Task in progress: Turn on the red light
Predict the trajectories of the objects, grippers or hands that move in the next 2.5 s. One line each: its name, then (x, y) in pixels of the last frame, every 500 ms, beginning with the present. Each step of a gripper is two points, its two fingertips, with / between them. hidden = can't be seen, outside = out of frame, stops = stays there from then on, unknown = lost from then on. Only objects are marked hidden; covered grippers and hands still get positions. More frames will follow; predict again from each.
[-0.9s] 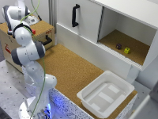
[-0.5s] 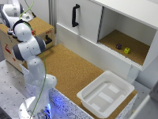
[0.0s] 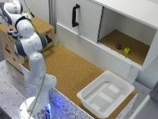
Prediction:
gripper: (16, 22)/(9, 25) (12, 23)/(10, 24) (12, 25)/(12, 25) (12, 24)/(12, 24) (11, 25)/(11, 25) (9, 20)/(9, 20)

